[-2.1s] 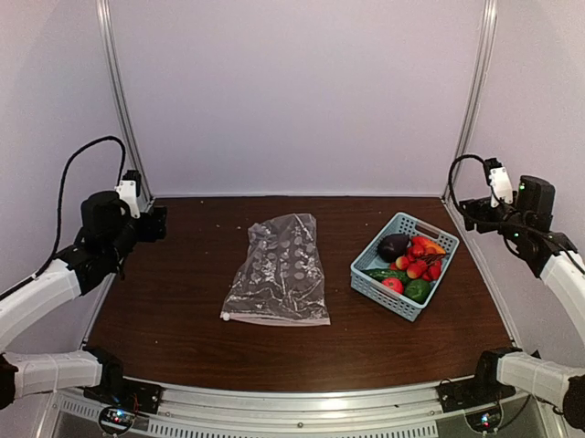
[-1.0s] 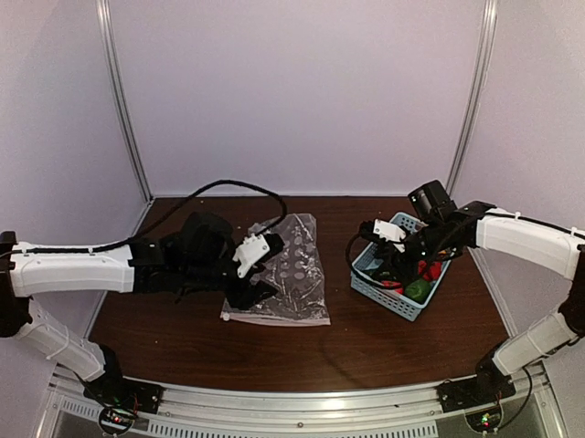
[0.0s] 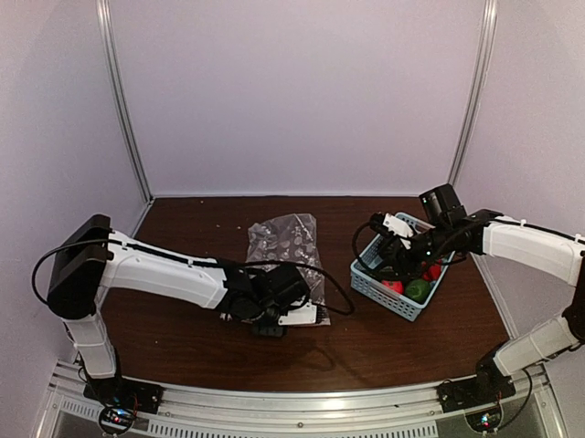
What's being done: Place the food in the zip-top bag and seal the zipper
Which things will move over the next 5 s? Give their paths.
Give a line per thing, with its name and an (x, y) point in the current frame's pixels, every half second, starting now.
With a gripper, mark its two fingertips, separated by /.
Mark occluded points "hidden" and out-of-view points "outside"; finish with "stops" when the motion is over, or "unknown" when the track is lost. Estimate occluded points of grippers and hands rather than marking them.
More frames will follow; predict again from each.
clear zip-top bag: (280, 274) (279, 269) (278, 241) (288, 225) (306, 214) (300, 214) (299, 213) (297, 209) (296, 209) (298, 212) (303, 215)
bunch of red lychees: (418, 262) (418, 262) (418, 262) (418, 262) (418, 262) (418, 262) (418, 262) (418, 262) (418, 262) (416, 250) (411, 205)
robot's left gripper: (281, 306)/(280, 325) (276, 308)/(276, 309) (277, 238)/(277, 238) (295, 217)/(295, 217) (306, 205)/(306, 205) (291, 203)/(291, 203) (287, 204)/(287, 204) (287, 195)/(287, 195) (288, 200)/(288, 200) (287, 201)/(287, 201) (293, 202)/(293, 202)
robot's right gripper: (374, 272)/(380, 254) (374, 270)/(381, 253) (401, 230)/(411, 215) (327, 203)/(343, 194) (309, 189)/(330, 188) (341, 201)/(357, 201) (333, 211)/(350, 203) (425, 234)/(440, 227) (438, 256)/(451, 252) (438, 258)/(438, 257) (453, 191)/(453, 190)

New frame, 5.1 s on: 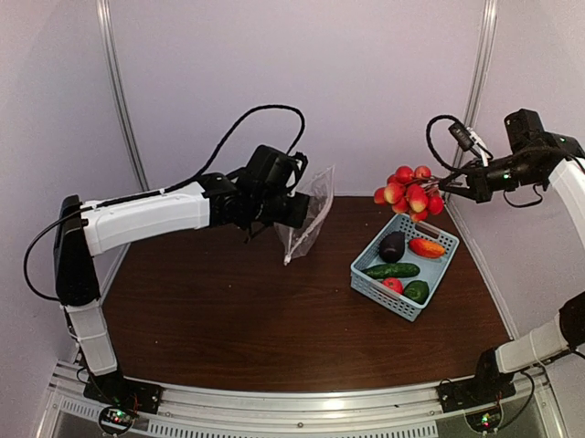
clear zip-top bag: (304, 216) (312, 220) (325, 215) (312, 226) (312, 226) (320, 227) (324, 229) stops
bunch of red lychees: (409, 193) (356, 195) (338, 204) (344, 217) (338, 219) (323, 230) (318, 246) stops
robot's left gripper: (301, 207)/(301, 207) (319, 211)/(319, 211) (321, 204)/(322, 204) (316, 204)/(316, 204) (319, 203)/(319, 203) (327, 208)/(327, 208) (324, 206)/(324, 206) (317, 210)/(317, 210) stops
robot's right gripper: (440, 188)/(440, 187) (386, 187)/(386, 186) (370, 206)/(370, 205) (375, 215)/(375, 215) (359, 208)/(360, 207) (340, 207)/(341, 206) (333, 204)/(343, 197) (409, 204)/(420, 199) (400, 237)/(421, 244) (388, 233)/(406, 246) (388, 236)/(401, 247)

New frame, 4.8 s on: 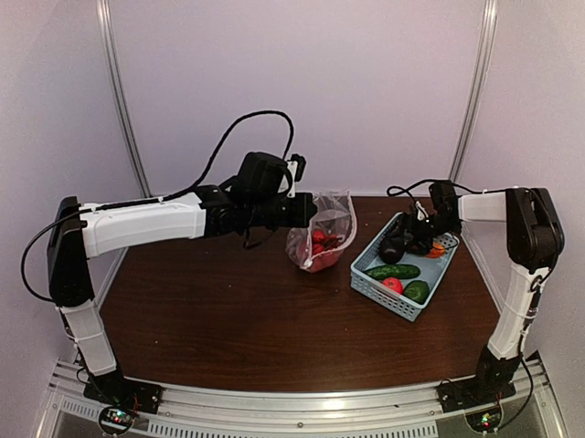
clear zip-top bag: (323, 232) (323, 232) (323, 232) (323, 232) (323, 232) (323, 233) (322, 237) (317, 242) (318, 239) (319, 238) (314, 221)
bunch of red lychees: (318, 250) (318, 250) (318, 250) (318, 250) (318, 250) (317, 251) (315, 258) (311, 268) (308, 269) (306, 269) (296, 252)
purple eggplant: (392, 247) (387, 250) (386, 251) (389, 250) (403, 206) (368, 198) (343, 202) (338, 209) (330, 236) (325, 254) (320, 241)
robot's left gripper: (315, 210)/(315, 210) (315, 209)/(315, 209) (315, 210)/(315, 210) (314, 210)/(315, 210) (315, 210)/(315, 210) (318, 206)/(318, 206) (327, 205)/(327, 205) (321, 198)/(321, 198) (314, 202)/(314, 202) (313, 201)/(313, 201) (314, 182)/(314, 182)
robot's right gripper: (386, 235)/(403, 249) (391, 237)/(399, 244) (390, 227)/(407, 238) (380, 248)/(396, 260) (393, 211)/(409, 219) (356, 210)/(365, 203) (333, 212)/(345, 202) (329, 227)/(342, 208) (338, 205)/(356, 190) (344, 227)/(354, 223) (338, 186)/(340, 185)

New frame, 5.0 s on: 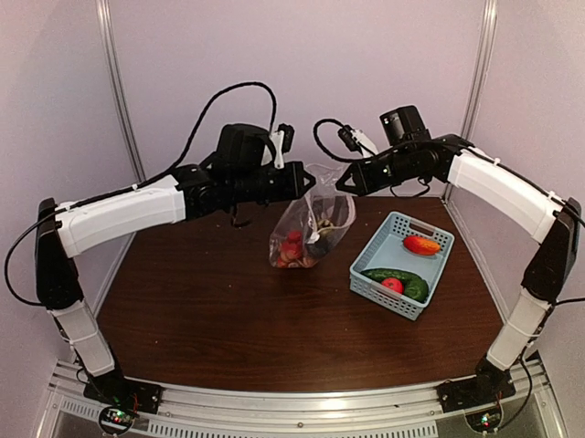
clear zip-top bag: (314, 219) (308, 226) (308, 203) (312, 223) (312, 226) (310, 226) (309, 228) (310, 230) (312, 229) stops
bunch of red lychees: (294, 250) (293, 256) (295, 238) (294, 244) (295, 245) (295, 245) (295, 245) (294, 245) (295, 245) (296, 254) (297, 259)
purple eggplant: (319, 240) (314, 248) (308, 227) (311, 245) (307, 249) (306, 250) (305, 251) (306, 252) (307, 253) (316, 254) (314, 252)
green cucumber: (391, 276) (391, 276) (391, 276) (391, 276) (391, 276) (391, 276) (390, 273) (402, 237) (356, 207) (324, 180) (325, 225)
robot's left gripper: (313, 181)/(313, 181) (301, 193)/(301, 193) (283, 167)/(284, 167) (299, 191)/(299, 191) (301, 195)/(301, 195) (299, 196)/(299, 196) (297, 198)/(298, 198) (299, 201)/(299, 201) (308, 200)/(308, 200) (314, 187)/(315, 187) (306, 185)/(306, 185)
robot's right gripper: (338, 186)/(340, 186) (330, 207)/(335, 205) (330, 181)/(330, 181) (341, 199)/(352, 194) (405, 264)/(412, 254) (398, 278)/(404, 270) (396, 282)/(402, 273) (409, 250)/(413, 242) (363, 219)/(365, 210) (327, 193)/(330, 186) (324, 216)/(332, 199)

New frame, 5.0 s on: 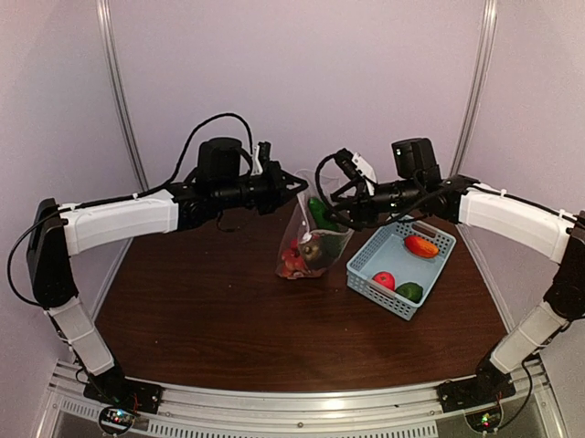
clear zip-top bag: (314, 229) (315, 229) (315, 228) (306, 204) (295, 206) (292, 187) (292, 232) stops
bunch of red lychees: (297, 259) (297, 260) (297, 260) (289, 238) (274, 241) (270, 220) (262, 248) stops
purple eggplant: (314, 252) (314, 252) (314, 252) (301, 227) (295, 229) (300, 206) (299, 249) (297, 251) stops
green cucumber: (325, 225) (324, 226) (322, 227) (310, 207) (307, 207) (303, 200) (297, 239) stops
red tomato: (383, 282) (383, 282) (383, 282) (383, 282) (383, 282) (383, 282) (383, 282) (383, 282) (383, 282) (384, 283) (378, 268)
robot's left gripper: (306, 185)/(306, 185) (302, 188)/(302, 187) (301, 188)/(301, 188) (278, 152)/(278, 152) (297, 189)/(297, 189) (282, 146)/(282, 146) (297, 196)/(297, 196) (297, 199)/(297, 199) stops
robot's right gripper: (324, 216)/(332, 199) (342, 198)/(352, 188) (348, 210)/(348, 210) (338, 174)/(338, 173) (320, 184)/(320, 184) (329, 165)/(329, 165) (339, 192)/(347, 188) (386, 257)/(396, 247) (379, 276)/(391, 266) (377, 281)/(389, 272) (382, 285)/(390, 279)

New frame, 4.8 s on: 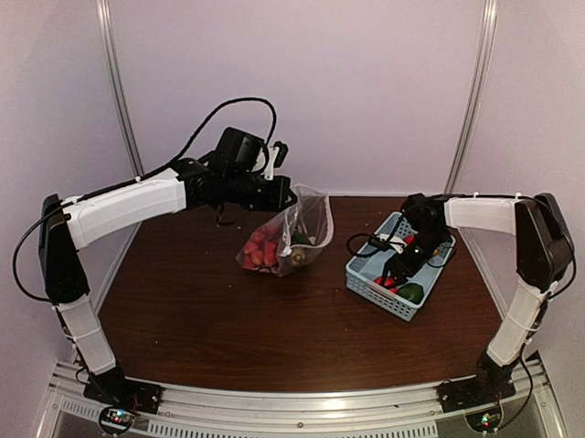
clear zip-top bag: (290, 235) (290, 234) (290, 234) (290, 234) (291, 235) (301, 221) (289, 225) (284, 233) stops
bunch of red lychees: (261, 249) (261, 249) (261, 249) (261, 249) (261, 249) (285, 253) (266, 255) (256, 255) stops
red tomato: (385, 286) (367, 241) (329, 213) (309, 229) (308, 238) (316, 222) (302, 229) (298, 240) stops
robot's left gripper: (296, 201)/(296, 201) (296, 202)/(296, 202) (299, 198)/(299, 198) (297, 200)/(297, 200) (295, 200)/(295, 200) (287, 196)/(287, 196) (278, 167)/(278, 167) (289, 199)/(289, 199) stops
robot's right gripper: (382, 289)/(391, 281) (383, 247)/(391, 238) (331, 213)/(338, 205) (315, 212)/(329, 200) (328, 228)/(336, 222) (330, 198)/(330, 197) (327, 188)/(332, 185) (392, 212)/(402, 205) (420, 248)/(430, 239) (419, 251)/(428, 242) (415, 252)/(426, 241)

